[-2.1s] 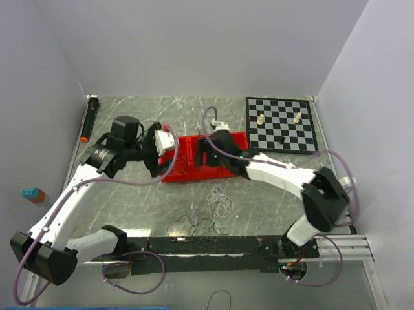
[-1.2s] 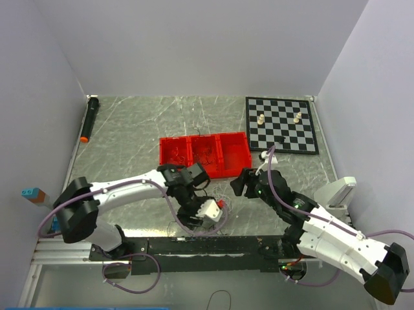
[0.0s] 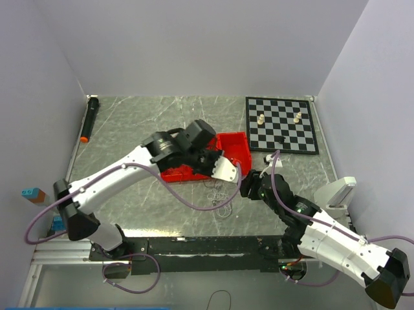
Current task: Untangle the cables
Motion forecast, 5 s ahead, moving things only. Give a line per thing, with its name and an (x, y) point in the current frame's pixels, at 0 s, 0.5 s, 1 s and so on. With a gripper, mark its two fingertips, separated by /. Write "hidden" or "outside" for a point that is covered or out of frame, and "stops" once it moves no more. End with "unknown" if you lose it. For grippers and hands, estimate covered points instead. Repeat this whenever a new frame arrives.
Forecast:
thin black cable: (210, 176) (211, 137) (212, 104) (214, 85) (213, 75) (203, 72) (199, 73) (202, 78) (203, 82) (207, 89) (203, 107)
long white cable: (220, 197) (221, 195) (222, 193) (222, 193) (225, 195) (232, 201) (235, 203) stops
short white cable: (223, 207) (223, 205) (223, 203) (223, 203) (225, 205) (232, 209) stops
robot's left gripper: (217, 170)/(217, 170) (209, 106)/(209, 106) (206, 52)/(206, 52) (202, 14)/(202, 14) outside outside outside (190, 2)/(190, 2) (188, 1)/(188, 1) (190, 19)/(190, 19) (195, 68)/(195, 68)
robot's right gripper: (238, 183)/(249, 183) (237, 184)/(249, 184) (235, 186)/(248, 187) (225, 186)/(238, 186) (216, 188)/(224, 188) (236, 201)/(238, 201) (236, 192)/(250, 192) (221, 180)/(237, 173) (221, 178)/(230, 173) (226, 159)/(226, 159) (211, 144)/(211, 144)

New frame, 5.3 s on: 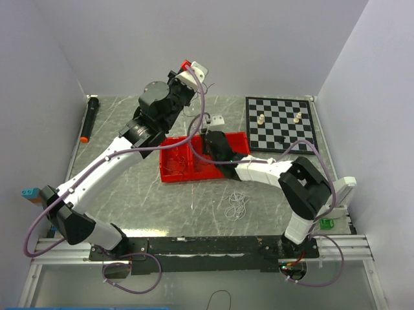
red three-compartment bin: (205, 156) (205, 156) (205, 156) (205, 156) (205, 156) (205, 156) (205, 156) (205, 156) (205, 156) (205, 156) (184, 163)
thin black cable: (200, 116) (200, 116) (208, 114) (207, 129) (206, 145) (206, 153) (205, 158) (205, 160) (205, 160) (205, 160) (184, 166)
robot's left gripper: (190, 75)/(190, 75) (191, 79)/(191, 79) (201, 71)/(201, 71) (203, 91)/(203, 91) (197, 118)/(197, 118) (197, 130)/(197, 130) (206, 143)/(206, 143) (205, 149)/(207, 153) (197, 119)/(208, 137) (173, 118)/(187, 134) (156, 117)/(173, 135)
robot's right gripper: (203, 138)/(207, 138) (203, 148)/(217, 147) (217, 156)/(229, 157) (220, 160)/(232, 161) (228, 156)/(238, 157) (229, 157)/(235, 158) (235, 154)/(241, 156) (238, 153)/(246, 155) (246, 150)/(257, 154) (245, 153)/(252, 155) (229, 163)/(231, 163)

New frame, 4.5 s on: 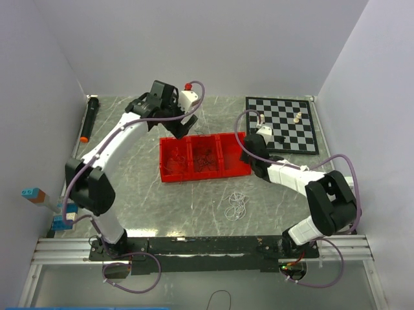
red three-compartment bin: (205, 156) (183, 163) (182, 168) stops
thin black cable: (205, 160) (184, 167) (183, 172) stops
long white cable: (235, 203) (235, 203) (235, 203) (235, 203) (227, 205) (219, 209) (219, 210) (219, 210) (219, 210) (219, 210) (218, 207)
short white cable: (234, 211) (234, 211) (234, 211) (234, 211) (228, 213) (221, 217) stops
robot's left gripper: (173, 118)/(187, 134) (156, 117)/(173, 135) (155, 135)/(171, 153) (184, 155)/(191, 179) (184, 165)/(189, 190) (191, 176)/(194, 201) (206, 188)/(204, 211) (208, 202)/(204, 218) (208, 201)/(205, 210) (207, 206)/(207, 206) (210, 198)/(210, 198)
robot's right gripper: (245, 153)/(252, 155) (229, 163)/(231, 163) (220, 174)/(231, 174) (233, 178)/(248, 180) (229, 198)/(237, 199) (216, 205)/(224, 204) (222, 207)/(231, 206) (220, 203)/(227, 203) (224, 205)/(228, 205) (225, 206)/(229, 206) (222, 209)/(231, 209)

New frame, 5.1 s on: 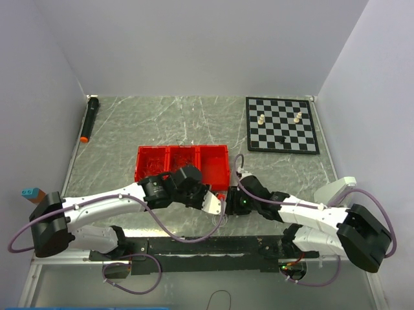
long white cable: (218, 206) (221, 186) (221, 154) (179, 60) (155, 126) (219, 176) (196, 213) stops
short white cable: (220, 216) (221, 191) (222, 194) (222, 199) (223, 199) (224, 200) (224, 201) (224, 201) (224, 200) (224, 193) (221, 182)
robot's left gripper: (209, 199)/(209, 199) (217, 177)/(217, 177) (203, 114)/(203, 114) (172, 29)/(172, 29) (135, 33)/(139, 36) (208, 112)/(210, 117) (208, 132)/(208, 134) (196, 189)/(195, 201) (193, 193)/(193, 205) (195, 194)/(195, 196) (194, 197)/(194, 197)
robot's right gripper: (222, 210)/(230, 210) (227, 209)/(227, 209) (231, 205)/(231, 205) (228, 206)/(234, 207) (230, 202)/(241, 202) (221, 170)/(237, 162) (217, 170)/(229, 163) (228, 200)/(244, 199) (222, 203)/(236, 202) (227, 201)/(227, 201) (229, 168)/(229, 168)

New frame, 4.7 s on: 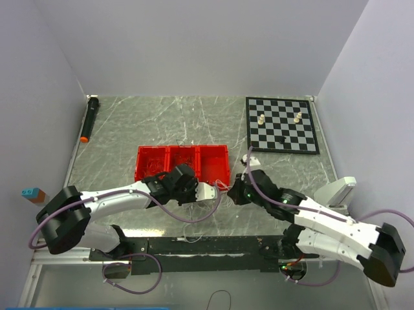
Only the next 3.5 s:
long white cable: (196, 216) (195, 216) (198, 211) (212, 186) (217, 173) (215, 165) stops
short white cable: (224, 191) (219, 177) (215, 167) (218, 175) (217, 173) stops
robot's left gripper: (195, 196)/(195, 196) (193, 199)/(193, 199) (199, 191)/(199, 191) (213, 167)/(213, 167) (222, 141)/(222, 141) (214, 129)/(214, 129) (211, 130)/(217, 144) (207, 90)/(223, 112)
robot's right gripper: (229, 193)/(229, 193) (230, 160)/(230, 160) (219, 162)/(225, 161) (218, 152)/(235, 151) (244, 150)/(261, 153) (251, 155)/(268, 159) (249, 159)/(266, 163) (244, 160)/(265, 164)

